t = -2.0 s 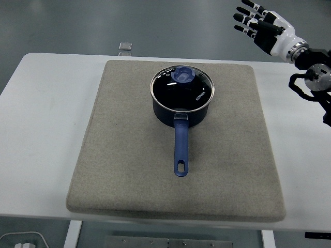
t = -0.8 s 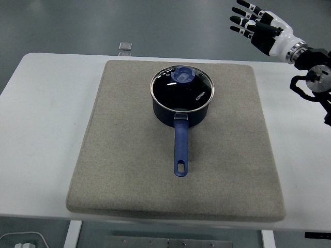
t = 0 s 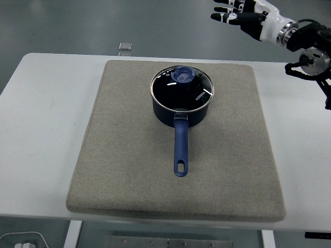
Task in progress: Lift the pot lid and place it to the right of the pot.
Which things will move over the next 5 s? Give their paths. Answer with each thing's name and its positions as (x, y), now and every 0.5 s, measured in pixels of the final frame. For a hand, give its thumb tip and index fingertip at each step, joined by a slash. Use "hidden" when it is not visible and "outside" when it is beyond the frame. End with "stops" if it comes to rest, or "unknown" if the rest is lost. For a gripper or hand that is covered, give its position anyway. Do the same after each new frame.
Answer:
white and black robot hand: (212, 17)/(216, 0) (190, 40)/(185, 6) (185, 78)/(163, 48) (196, 82)/(165, 59) (199, 86)/(166, 67) (197, 86)/(165, 68) (198, 89)/(168, 71) (197, 87)/(169, 72) (194, 87)/(169, 72) stops

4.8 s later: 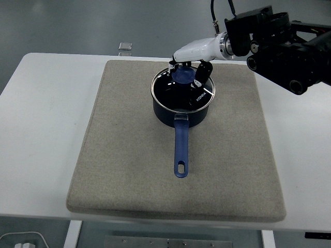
glass pot lid with blue knob: (183, 88) (182, 89) (182, 88) (185, 84) (202, 73) (234, 69) (252, 79) (249, 91) (244, 98) (242, 101) (241, 103)
white and black robot hand: (192, 86)/(170, 73) (191, 86)/(169, 73) (191, 85)/(169, 72) (193, 80)/(172, 67) (210, 69)/(191, 57) (240, 66)/(225, 53) (258, 77)/(244, 64) (254, 89)/(241, 76) (249, 97)/(237, 84) (247, 100)/(233, 86) (247, 100)/(231, 82)

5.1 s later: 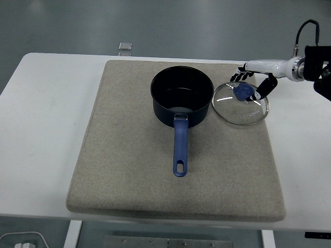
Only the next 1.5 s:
white and black robot hand: (247, 99)/(231, 80) (239, 60)/(230, 34) (241, 31)/(243, 5) (259, 29)/(255, 6)

